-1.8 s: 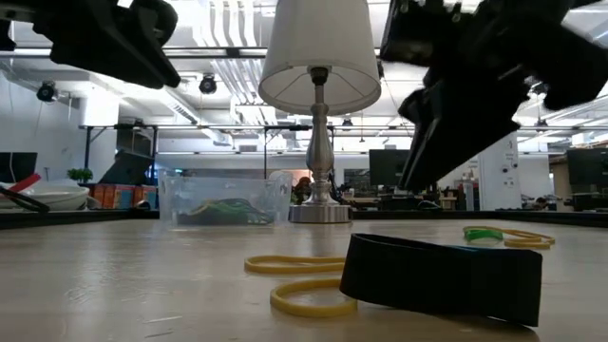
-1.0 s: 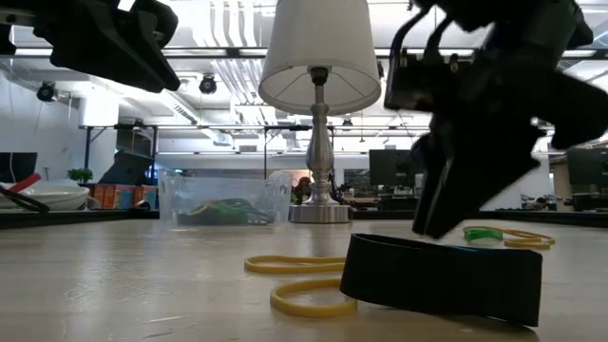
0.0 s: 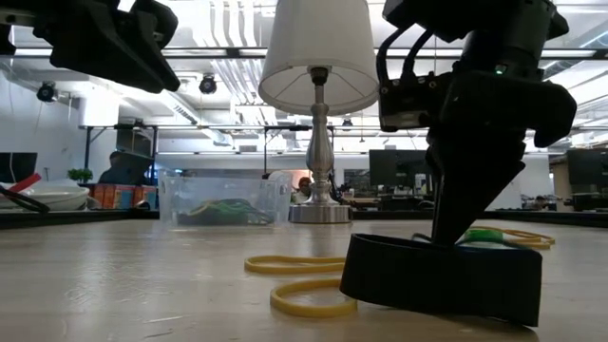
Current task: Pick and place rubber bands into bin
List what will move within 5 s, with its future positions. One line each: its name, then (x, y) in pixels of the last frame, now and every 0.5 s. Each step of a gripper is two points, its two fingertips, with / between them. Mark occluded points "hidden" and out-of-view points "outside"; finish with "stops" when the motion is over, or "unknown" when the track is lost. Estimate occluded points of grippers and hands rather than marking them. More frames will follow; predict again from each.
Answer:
thin blue rubber band: (467, 246) (464, 247) (442, 237) (353, 180) (284, 105) (257, 117) (248, 137) (229, 169) (222, 179) (219, 190) (219, 201)
robot's left gripper: (176, 87)/(165, 89) (176, 88)/(165, 89) (176, 89)/(164, 91) (176, 89)/(165, 91) (172, 96)/(161, 98) (163, 109)/(151, 111) stops
robot's right gripper: (457, 265)/(454, 263) (452, 264)/(451, 264) (429, 249)/(429, 249) (342, 142)/(342, 142) (269, 79)/(269, 79) (263, 102)/(263, 102) (252, 118)/(252, 118) (237, 146)/(237, 146) (230, 161)/(230, 161) (223, 162)/(235, 160) (219, 162)/(232, 157)

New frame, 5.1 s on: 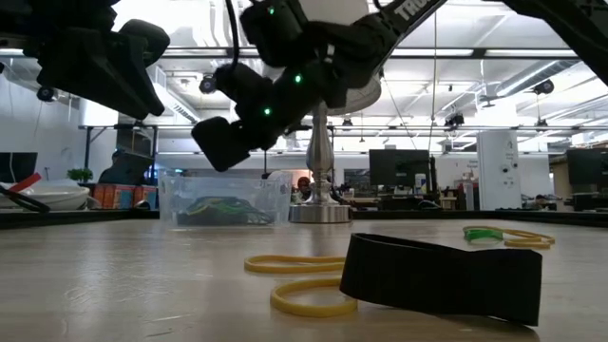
yellow rubber band: (304, 283) (304, 283) (304, 283) (304, 283) (304, 283) (304, 283) (305, 283) (299, 280) (292, 281) (274, 249) (256, 218)
robot's left gripper: (160, 112)/(149, 115) (158, 116)/(147, 118) (159, 116)/(148, 118) (159, 116)/(147, 119) (181, 105)/(155, 109) (269, 218)/(244, 228) (275, 266)/(256, 271) (223, 292)/(199, 295) (181, 312)/(180, 313) (204, 269)/(204, 269) (216, 160)/(216, 160)
robot's right gripper: (216, 158)/(228, 152) (244, 161)/(249, 151) (381, 165)/(378, 158) (458, 203)/(448, 194) (490, 223)/(484, 213) (500, 219)/(493, 209) (501, 215)/(494, 206) stops

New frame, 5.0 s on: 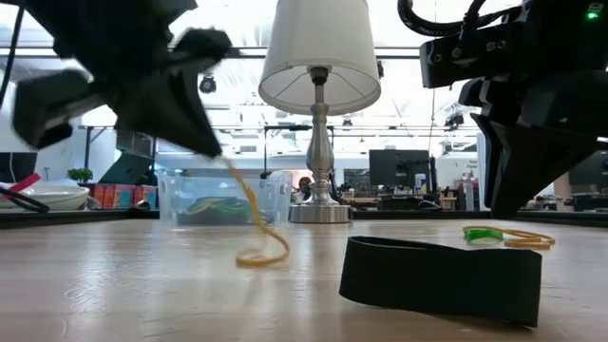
yellow rubber band: (256, 218) (228, 147) (223, 108) (225, 117) (226, 161) (224, 206) stops
robot's left gripper: (216, 160)/(216, 160) (223, 96)/(223, 96) (224, 47)/(224, 47) (220, 78)/(220, 78) (223, 116)/(223, 116) (223, 118)/(223, 122) (222, 121)/(218, 125) (207, 89)/(199, 91) (196, 76)/(186, 76) stops
robot's right gripper: (499, 214)/(493, 208) (491, 212)/(486, 206) (489, 212)/(485, 207) (488, 212)/(484, 207) (487, 212)/(484, 207) (486, 213)/(482, 207) (488, 213)/(484, 208) (482, 205)/(480, 200) (476, 238)/(473, 224) (477, 220)/(475, 208) (486, 242)/(485, 230)

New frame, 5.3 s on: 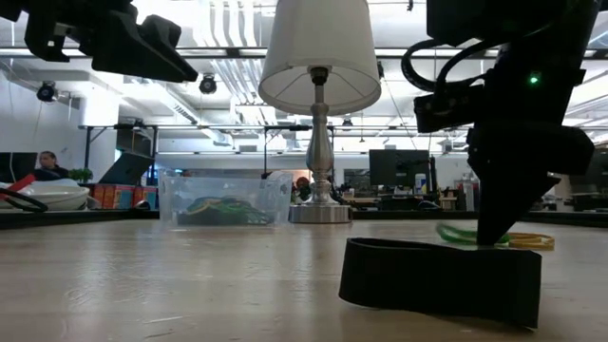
green rubber band: (472, 236) (469, 237) (471, 234) (472, 237) (477, 237) (475, 237) (475, 238) (476, 238) (476, 238) (476, 238) (445, 222)
robot's right gripper: (490, 256)/(489, 245) (488, 253)/(487, 245) (481, 257)/(479, 249) (478, 238)/(476, 234) (484, 245)/(485, 239) (471, 228)/(470, 224) (474, 239)/(475, 234) (471, 240)/(475, 234) (489, 264)/(492, 257) (485, 255)/(485, 255) (443, 219)/(443, 219)

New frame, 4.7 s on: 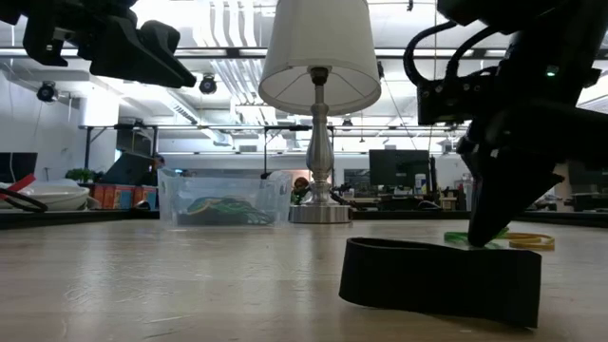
green rubber band: (476, 237) (425, 212) (353, 137) (277, 78) (246, 119) (239, 167) (234, 206) stops
robot's left gripper: (193, 82)/(183, 83) (193, 82)/(183, 83) (193, 82)/(183, 83) (193, 82)/(182, 82) (143, 131)/(131, 131) (136, 137)/(126, 137) (135, 143)/(124, 144) (150, 141)/(137, 141) (155, 138)/(142, 138) stops
robot's right gripper: (475, 246)/(475, 246) (420, 198)/(420, 198) (353, 115)/(353, 115) (271, 56)/(271, 56) (246, 101)/(246, 101) (238, 146)/(238, 146) (239, 152)/(244, 150) (250, 120)/(254, 116) (375, 97)/(364, 104) (401, 182)/(383, 183) (411, 186)/(389, 193)

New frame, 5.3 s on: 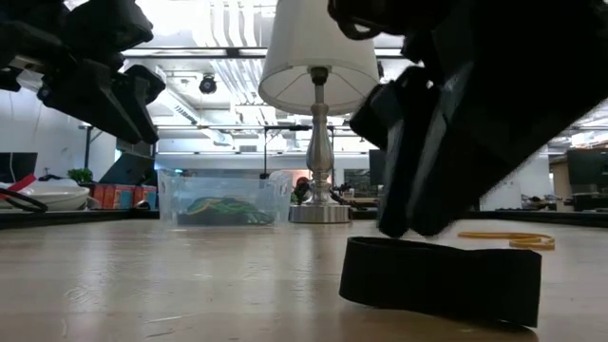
wide black rubber band: (441, 280) (443, 277) (291, 136) (255, 114) (258, 142) (247, 167) (229, 206) (224, 209) stops
robot's right gripper: (422, 222)/(396, 227) (436, 267)/(413, 266) (294, 137)/(293, 137) (246, 114)/(246, 114) (250, 144)/(250, 144) (248, 147)/(249, 147) (240, 146)/(249, 144) (256, 144)/(260, 139) (408, 157)/(403, 153) (486, 204)/(482, 198) (518, 218)/(517, 218)

